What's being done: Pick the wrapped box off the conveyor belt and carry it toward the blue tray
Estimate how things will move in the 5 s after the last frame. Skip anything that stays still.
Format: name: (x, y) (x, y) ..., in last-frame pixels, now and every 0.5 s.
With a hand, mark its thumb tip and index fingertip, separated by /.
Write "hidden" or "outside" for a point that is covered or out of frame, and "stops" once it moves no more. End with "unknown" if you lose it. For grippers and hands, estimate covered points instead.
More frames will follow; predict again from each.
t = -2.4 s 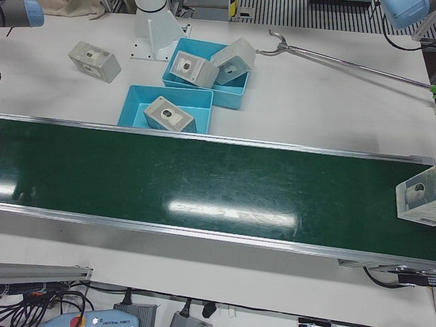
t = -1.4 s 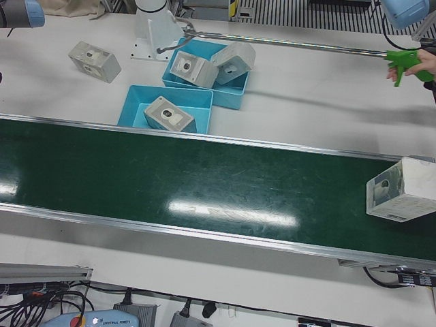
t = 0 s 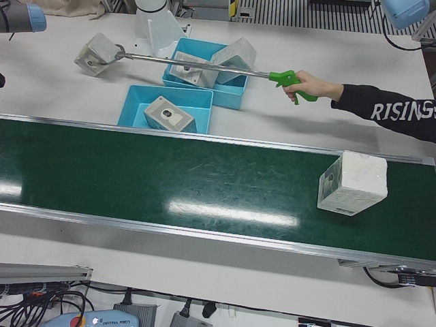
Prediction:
large white wrapped box: (353, 183) (343, 182) (329, 180) (309, 178) (290, 175) (273, 174) (256, 172) (239, 170) (221, 168) (205, 166) (191, 165)
metal reacher with green handle: (215, 68) (261, 44) (297, 41) (317, 68) (330, 94) (311, 117) (340, 74) (352, 64) (357, 66) (360, 67) (356, 66)
small grey wrapped box: (97, 55) (133, 31) (164, 22) (188, 36) (207, 48) stops
small grey wrapped box: (170, 117) (170, 117) (170, 117) (170, 117) (169, 117) (168, 119) (189, 75) (203, 65) (215, 68) (222, 70) (222, 70)
left robot hand: outside outside outside outside outside outside (7, 94)/(0, 170) (9, 94)/(0, 171) (12, 95)/(0, 171) (13, 99)/(0, 172) (10, 110)/(0, 173)
human hand on the right: (284, 89)/(289, 96) (347, 77)/(349, 87) (394, 77)/(394, 87) (417, 94)/(415, 102) (432, 112)/(430, 118) (410, 131)/(415, 141) outside outside outside (435, 95)/(430, 97) outside

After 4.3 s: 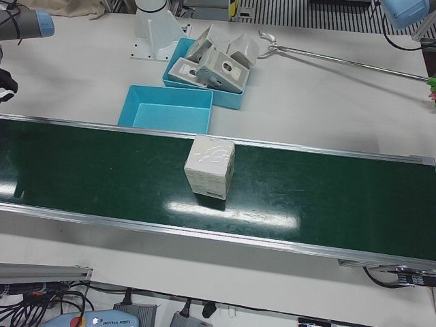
large white wrapped box: (210, 167) (196, 165) (182, 164) (164, 161) (146, 159) (130, 157) (115, 156) (100, 154) (85, 152) (70, 150) (58, 149)
left robot hand: (14, 95)/(0, 172) (11, 107)/(0, 173) (9, 118)/(0, 174) (10, 103)/(0, 173) (12, 96)/(0, 173) (16, 101)/(0, 173) (13, 107)/(0, 173) (10, 114)/(0, 174) (12, 108)/(0, 174) (17, 97)/(0, 175) (30, 99)/(6, 180)

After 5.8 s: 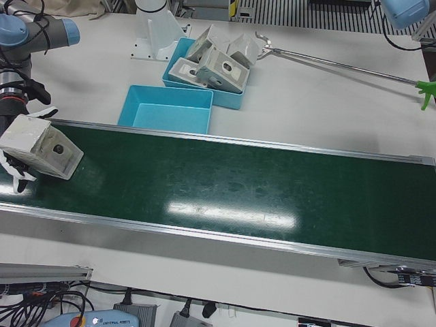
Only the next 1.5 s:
large white wrapped box: (41, 146) (44, 110) (64, 79) (102, 61)
left robot hand: (57, 110)/(20, 190) (52, 81)/(28, 138) (67, 57)/(51, 97) (104, 41)/(89, 76)

